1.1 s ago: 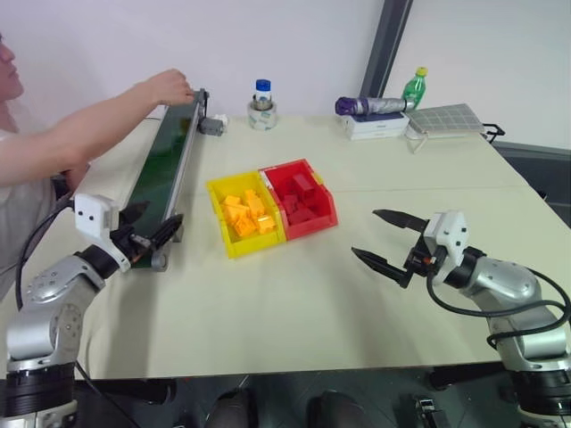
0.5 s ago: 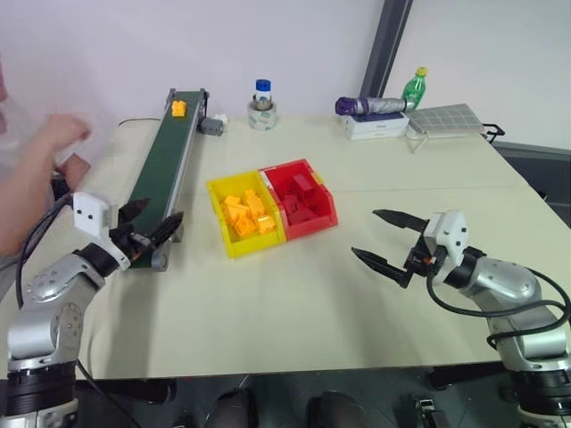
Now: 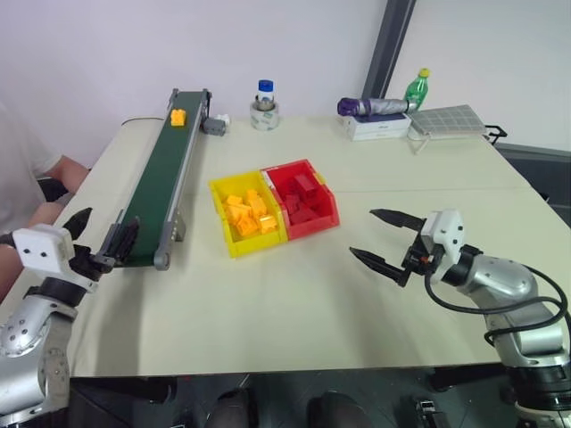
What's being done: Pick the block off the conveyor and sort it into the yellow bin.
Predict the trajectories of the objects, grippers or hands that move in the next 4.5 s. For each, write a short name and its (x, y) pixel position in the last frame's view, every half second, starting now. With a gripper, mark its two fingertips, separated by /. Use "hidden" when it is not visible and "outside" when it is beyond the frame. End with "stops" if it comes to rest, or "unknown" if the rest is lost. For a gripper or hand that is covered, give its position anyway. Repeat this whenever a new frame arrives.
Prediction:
yellow toy block: (178, 118) (172, 128) (168, 140) (165, 152) (158, 165) (153, 178) (150, 182) (185, 189) (220, 196) (241, 201)
left gripper: (92, 208)/(137, 218) (76, 212)/(122, 216) (77, 206)/(122, 208) (95, 185)/(139, 186) (122, 172)/(159, 172) (131, 180)/(164, 181) (136, 185)/(160, 184) (153, 179)/(180, 186) (171, 174)/(200, 188) (181, 170)/(211, 190)

